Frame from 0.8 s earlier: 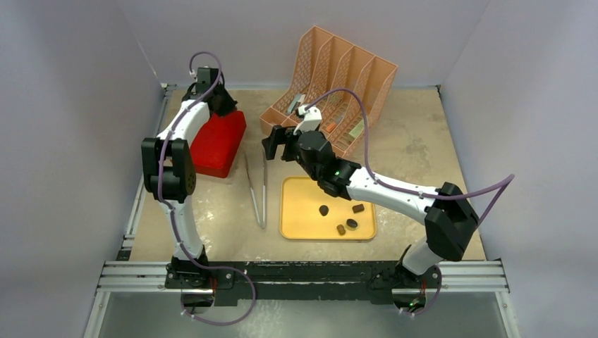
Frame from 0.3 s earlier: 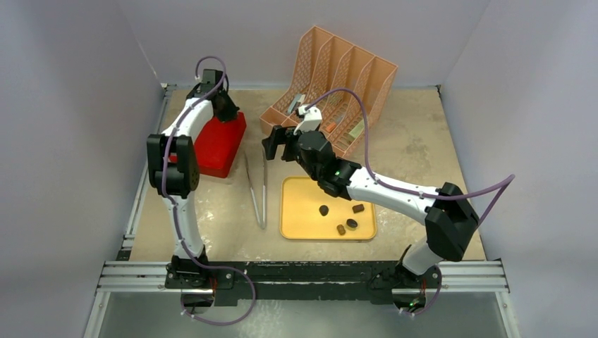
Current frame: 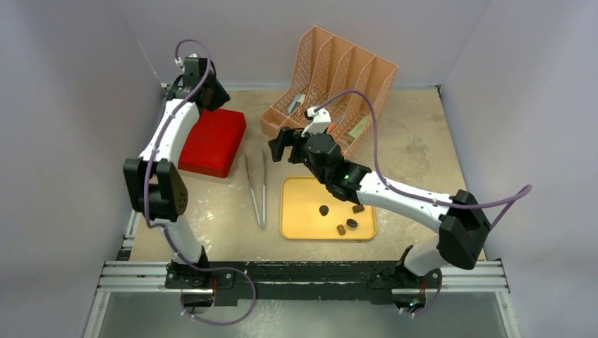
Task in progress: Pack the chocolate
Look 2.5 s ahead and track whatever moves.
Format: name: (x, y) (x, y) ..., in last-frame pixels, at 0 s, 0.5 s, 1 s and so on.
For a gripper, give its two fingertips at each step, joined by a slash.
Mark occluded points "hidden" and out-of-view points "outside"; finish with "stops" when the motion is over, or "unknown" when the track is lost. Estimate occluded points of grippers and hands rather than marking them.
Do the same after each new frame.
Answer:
robot's left gripper: (223, 104)/(229, 100) (201, 128)/(216, 120) (216, 161)/(216, 161) (208, 142)/(221, 134) (225, 138)/(245, 132) (227, 138)/(247, 136)
robot's right gripper: (270, 141)/(297, 138) (303, 154)/(331, 152) (313, 154)/(341, 153) (321, 156)/(349, 156) (338, 156)/(369, 158) (351, 156)/(381, 159)

